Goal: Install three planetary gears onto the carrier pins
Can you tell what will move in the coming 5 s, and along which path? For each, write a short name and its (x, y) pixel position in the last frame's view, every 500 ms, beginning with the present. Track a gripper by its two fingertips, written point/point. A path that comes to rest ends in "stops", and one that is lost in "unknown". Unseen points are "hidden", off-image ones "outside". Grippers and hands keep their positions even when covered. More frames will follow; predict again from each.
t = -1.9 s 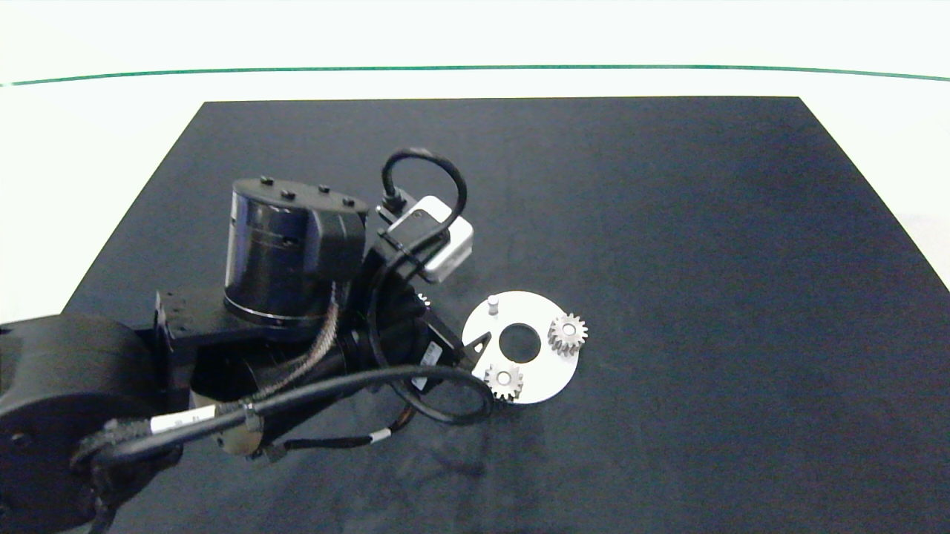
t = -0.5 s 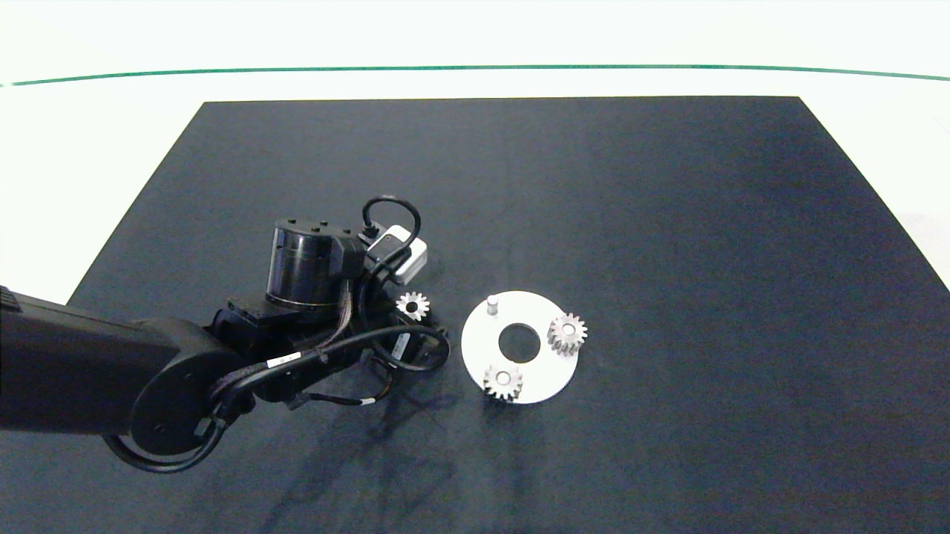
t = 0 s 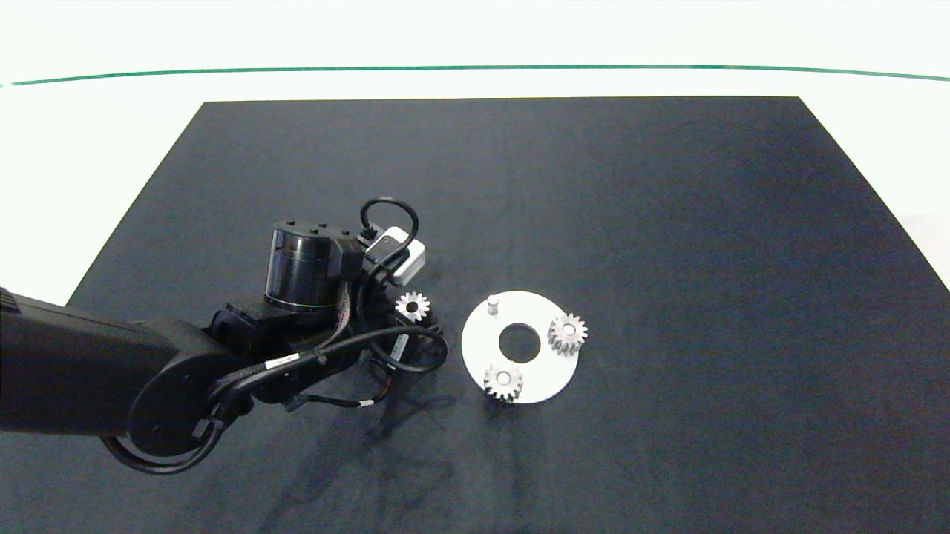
robot's left gripper: (384, 290)/(431, 326) (388, 292)/(427, 322) (392, 296)/(422, 318) (396, 300)/(417, 316) (401, 306)/(412, 315) (404, 310)/(409, 313) (407, 314)/(407, 314) stops

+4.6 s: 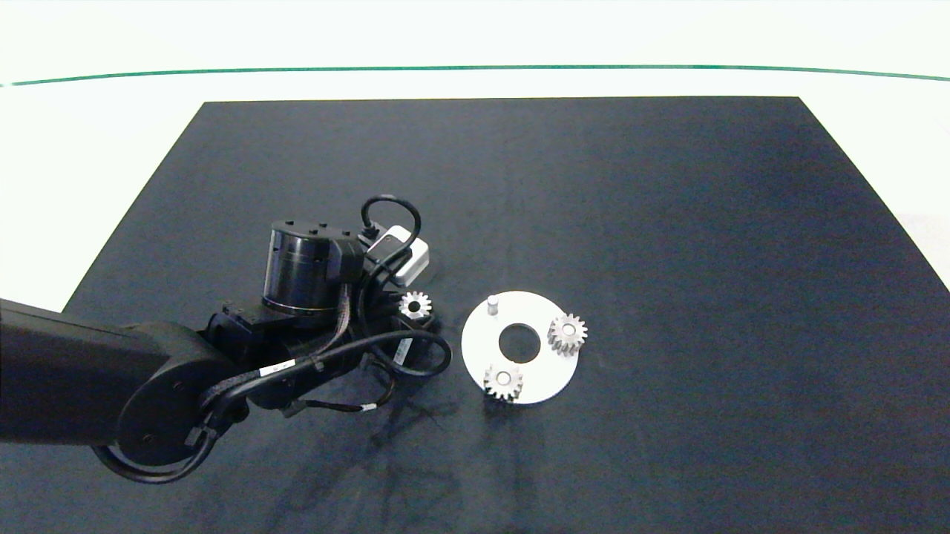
robot's left gripper: (412, 309)/(412, 309) (412, 311)/(412, 311) (412, 310)/(412, 310) (413, 304)/(413, 304) (412, 301)/(412, 301) (415, 293)/(415, 293) (408, 284)/(433, 303) (389, 271)/(449, 317) (384, 275)/(443, 319) (390, 283)/(442, 318) (397, 284)/(441, 313)

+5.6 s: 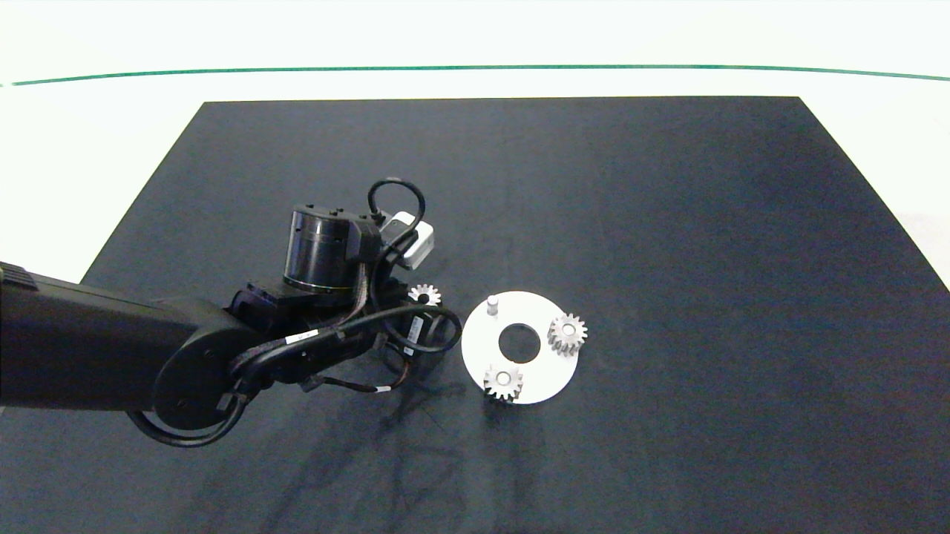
small silver gear: (425, 298) (425, 298) (425, 297) (426, 297) (426, 298) (426, 294) (435, 294) (465, 300) (481, 299) (492, 296) (497, 294)
robot's left gripper: (404, 288)/(437, 309) (410, 295)/(433, 310) (417, 297)/(430, 306) (420, 303)/(425, 307) (422, 306)/(422, 306) (422, 301)/(422, 301) (432, 296)/(432, 296) (464, 304)/(464, 304) (480, 307)/(480, 307) (492, 301)/(492, 301) (494, 298)/(494, 298)

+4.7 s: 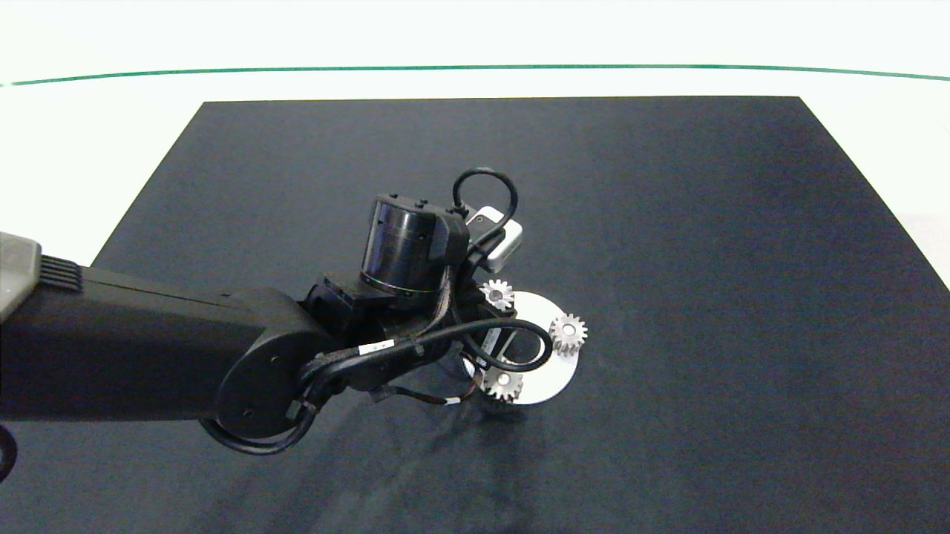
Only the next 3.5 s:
robot's left gripper: (494, 300)/(494, 300) (494, 299)/(494, 299) (492, 297)/(492, 297) (491, 295)/(491, 295) (487, 297)/(487, 297) (458, 275)/(521, 321) (446, 277)/(509, 327) (317, 269)/(395, 327)

